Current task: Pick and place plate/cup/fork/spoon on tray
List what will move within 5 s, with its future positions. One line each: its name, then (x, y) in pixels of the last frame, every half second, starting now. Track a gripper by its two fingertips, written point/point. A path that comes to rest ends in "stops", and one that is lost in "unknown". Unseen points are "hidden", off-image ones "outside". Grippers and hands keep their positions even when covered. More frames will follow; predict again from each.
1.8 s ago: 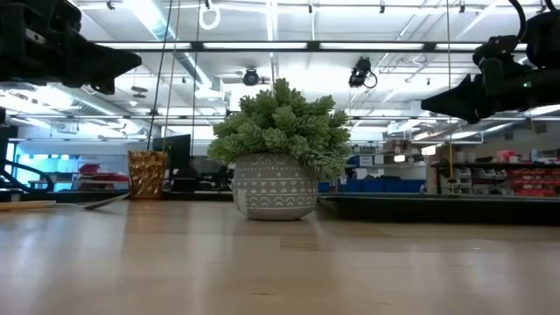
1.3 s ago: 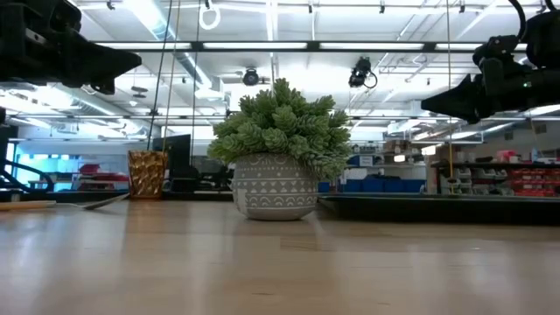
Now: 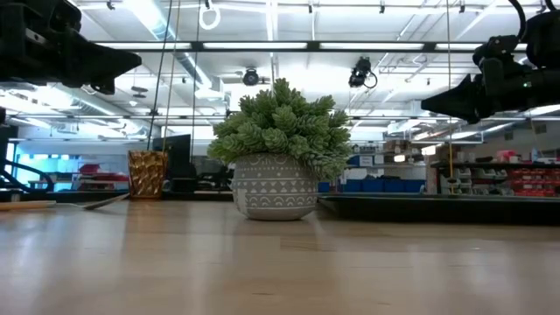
robot's left gripper: (140, 63)/(137, 61) (140, 63)/(137, 61) (140, 63)/(137, 61) (140, 63)/(137, 61) (140, 63)/(137, 61) (140, 59)/(138, 57) (119, 43)/(115, 38) (84, 1)/outside (112, 5)/outside (222, 28)/(219, 11) (300, 79)/(313, 60)

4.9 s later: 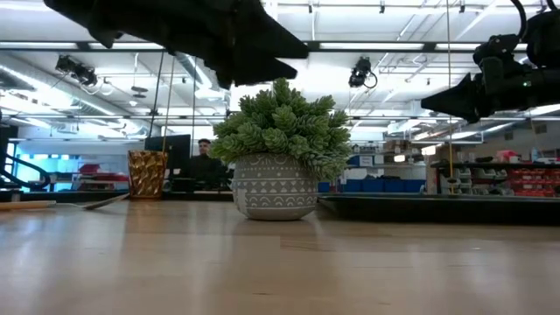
succulent in patterned gray pot: (279, 151) (279, 151) (281, 153) (281, 147) (274, 144) (275, 159) (291, 172) (289, 173) stops
robot's left gripper: (296, 73)/(308, 52) (272, 83)/(291, 80) (267, 117)/(285, 115) (278, 113)/(280, 112) (274, 95)/(275, 95) (269, 133)/(271, 133) (300, 146)/(302, 146) (286, 147)/(288, 147) (291, 145)/(296, 145) (304, 124)/(318, 122) (375, 85)/(379, 75)

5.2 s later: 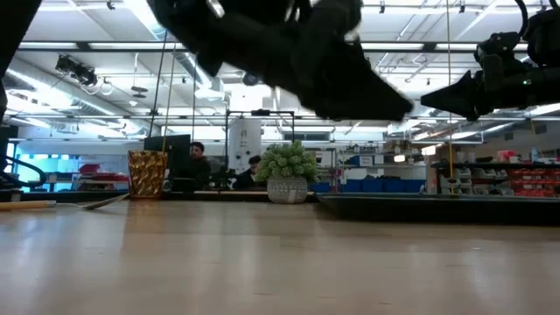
black tray: (451, 208) (451, 208) (451, 208) (445, 176) (439, 143) (441, 128) (418, 115) (385, 101) (327, 185) (304, 219) (304, 219)
robot's left gripper: (399, 120)/(408, 113) (402, 192)/(414, 195) (392, 212)/(401, 221) (399, 209)/(401, 212) (410, 112)/(413, 111) (403, 84)/(403, 81) (290, 21)/(284, 15) (103, 69)/(85, 58) (123, 138)/(117, 134) (167, 130)/(166, 129) (235, 97)/(234, 96)

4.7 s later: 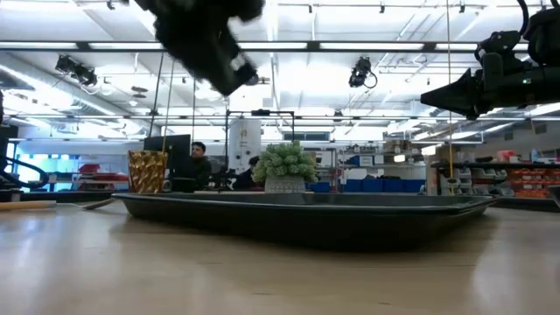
black tray: (304, 219) (304, 219) (308, 218) (308, 218) (282, 217) (261, 216) stops
robot's left gripper: (229, 86)/(228, 85) (206, 152)/(205, 151) (126, 223)/(125, 223) (216, 157)/(215, 157) (182, 220)/(181, 220) (155, 185)/(155, 185) (244, 163)/(244, 163) (279, 189)/(284, 191) (259, 208)/(250, 209) (262, 106)/(263, 106) (313, 129)/(318, 128)

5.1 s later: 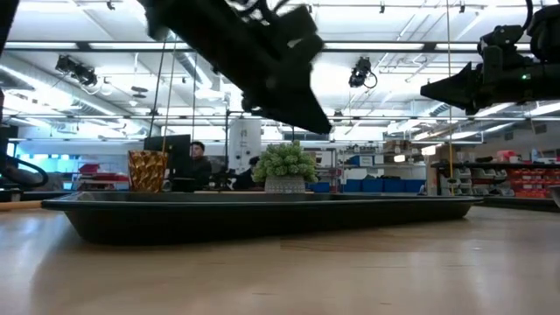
robot's left gripper: (324, 130)/(329, 129) (409, 140)/(412, 140) (444, 183)/(445, 183) (451, 207)/(452, 207) (459, 100)/(459, 100) (473, 96)/(473, 96) (458, 116)/(458, 116) (443, 130)/(443, 130) (429, 168)/(430, 168) (441, 211)/(441, 211) (445, 187)/(445, 187)

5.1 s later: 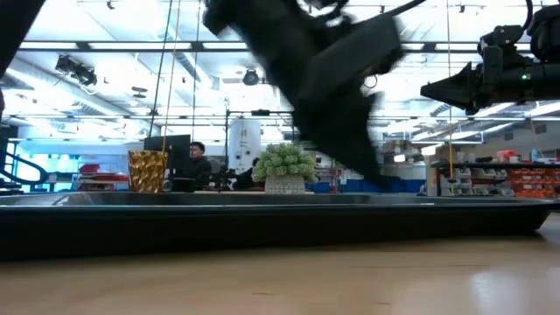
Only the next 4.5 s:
black tray: (254, 223) (254, 223) (254, 223) (268, 221) (282, 218) (283, 217) (282, 217) stops
robot's left gripper: (381, 189)/(382, 189) (160, 180)/(160, 180) (118, 189)/(118, 189) (132, 205)/(132, 205) (191, 195)/(192, 195) (172, 192)/(172, 192) (144, 199)/(151, 202) (170, 193)/(179, 197) (194, 183)/(204, 186) (242, 144)/(253, 142)

